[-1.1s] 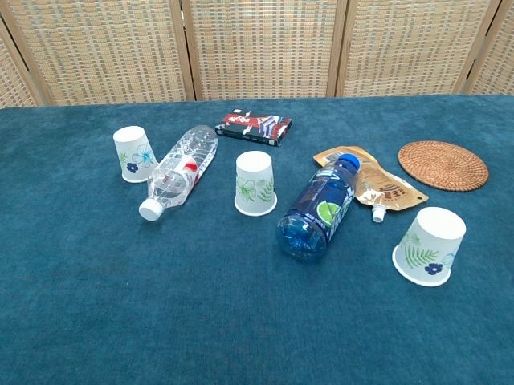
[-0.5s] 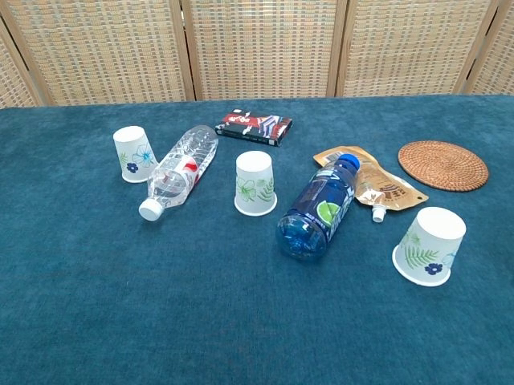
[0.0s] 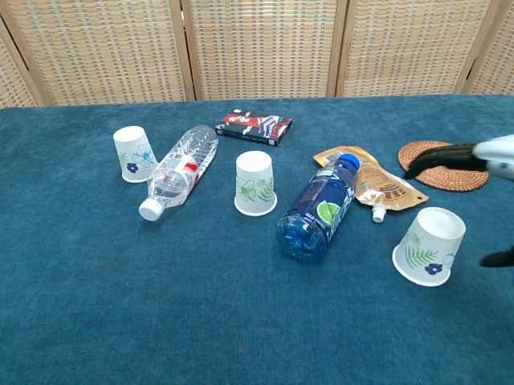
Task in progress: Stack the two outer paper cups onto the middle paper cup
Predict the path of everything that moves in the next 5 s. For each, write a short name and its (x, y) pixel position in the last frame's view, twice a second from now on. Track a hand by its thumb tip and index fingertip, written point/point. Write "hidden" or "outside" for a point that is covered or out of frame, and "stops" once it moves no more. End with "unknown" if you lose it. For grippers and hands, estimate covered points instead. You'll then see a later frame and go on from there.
white paper cup with fern print: (429, 245) (428, 245) (423, 230) (389, 170) (298, 104) (247, 132) (254, 153) (256, 174) stops
right robot hand: (482, 262)/(406, 176) (446, 244)/(400, 197) (443, 231)/(410, 200) (408, 169)/(380, 139) (311, 97)/(291, 68) (250, 126)/(233, 99) (265, 134)/(234, 87) (308, 132)/(258, 60) (354, 116)/(297, 38) outside outside

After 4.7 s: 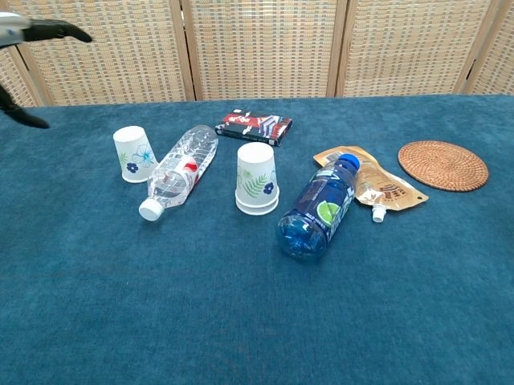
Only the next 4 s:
white paper cup with blue flowers: (135, 154) (135, 154) (135, 154) (160, 122) (192, 100) (234, 117) (252, 145) (256, 172) (256, 172)
left robot hand: (47, 126)/(91, 40) (114, 148)/(151, 86) (127, 159)/(145, 129) (150, 126)/(164, 93) (179, 102)/(192, 66) (222, 119)/(239, 83) (243, 138)/(270, 90) (250, 133)/(288, 58) (110, 112)/(127, 21)

